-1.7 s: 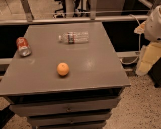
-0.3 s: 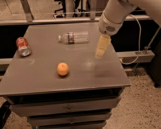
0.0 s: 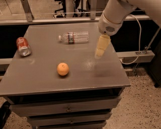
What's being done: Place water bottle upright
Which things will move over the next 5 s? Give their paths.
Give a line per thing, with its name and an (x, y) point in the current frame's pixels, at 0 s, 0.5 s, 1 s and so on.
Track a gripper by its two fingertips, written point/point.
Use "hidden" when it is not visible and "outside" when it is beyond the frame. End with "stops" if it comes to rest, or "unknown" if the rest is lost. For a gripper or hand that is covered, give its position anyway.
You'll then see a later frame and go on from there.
robot gripper with yellow fingers: (97, 58)/(98, 51) (92, 55)/(93, 48) (85, 49)/(87, 43) (78, 43)/(80, 37) (73, 40)/(75, 34) (71, 41)/(73, 34) (69, 43)/(71, 36) (68, 45)/(70, 37) (68, 47)/(70, 38) (69, 44)/(70, 38) (69, 41)/(70, 35)

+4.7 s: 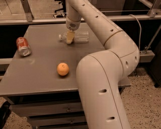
clear plastic water bottle: (74, 37) (75, 34) (76, 31) (77, 29) (80, 27) (80, 25) (80, 24) (80, 24) (80, 24) (81, 25) (82, 25)
robot gripper with yellow fingers: (69, 43)/(70, 38) (69, 40)/(70, 34) (69, 37)/(71, 31) (70, 34)/(71, 27) (72, 31)/(73, 24) (73, 28)/(74, 19) (73, 26)/(75, 17) (73, 25)/(76, 16) (73, 25)/(77, 16) (75, 24)/(79, 16) (76, 23)/(80, 17)

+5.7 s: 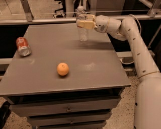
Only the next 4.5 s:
clear plastic water bottle: (82, 24) (83, 25) (84, 25) (84, 26) (84, 26) (84, 27) (84, 27) (85, 27) stops
robot gripper with yellow fingers: (77, 22)/(81, 16) (78, 22)/(82, 17) (78, 23)/(83, 17) (79, 23)/(83, 18) (79, 24)/(83, 18) (79, 24)/(83, 19) (79, 25)/(83, 19) (83, 31)/(89, 18) (88, 32)/(94, 19) (92, 33)/(98, 20)

